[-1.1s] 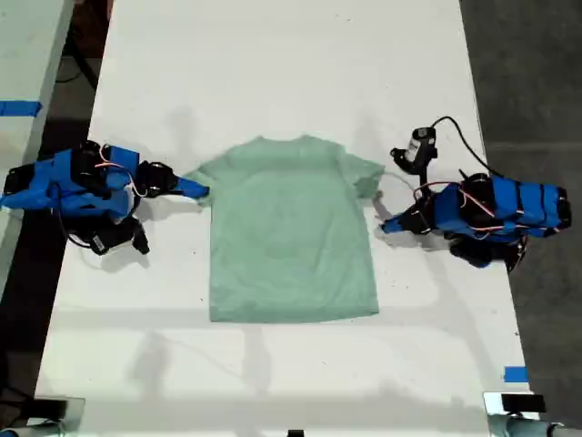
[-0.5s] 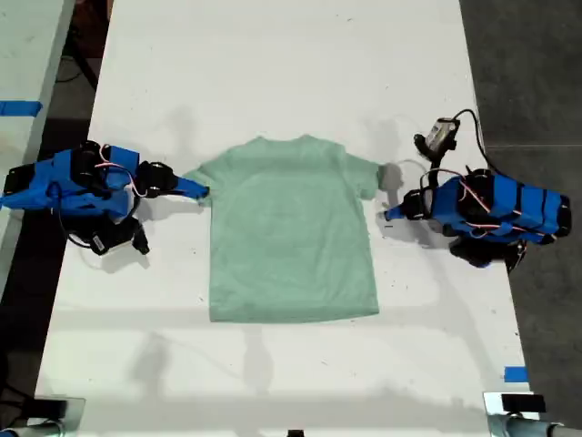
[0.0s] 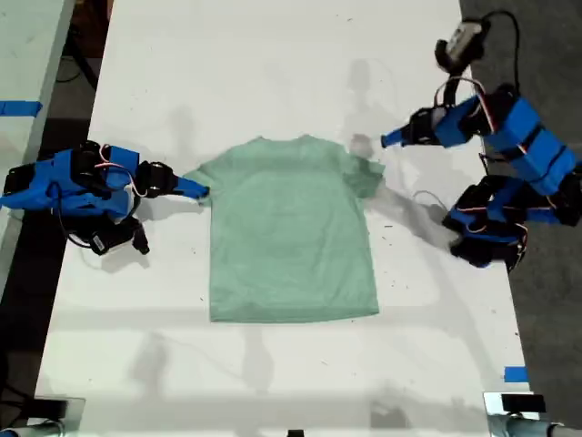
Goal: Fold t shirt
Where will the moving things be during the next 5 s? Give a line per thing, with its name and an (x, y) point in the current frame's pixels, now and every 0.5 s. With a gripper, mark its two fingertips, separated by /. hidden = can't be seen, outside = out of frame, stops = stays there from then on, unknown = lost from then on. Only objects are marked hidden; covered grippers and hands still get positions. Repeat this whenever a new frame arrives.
light green t-shirt: (289, 227) (289, 227) (294, 226) (296, 226) (297, 226) (302, 225) (296, 229) stops
robot's right gripper: (399, 138)/(387, 136) (386, 155)/(373, 154) (390, 164)/(388, 164) (387, 150)/(384, 150) (402, 186)/(393, 184) (372, 153)/(371, 153) (320, 205)/(308, 208) (369, 163)/(366, 163) (388, 211)/(387, 211) stops

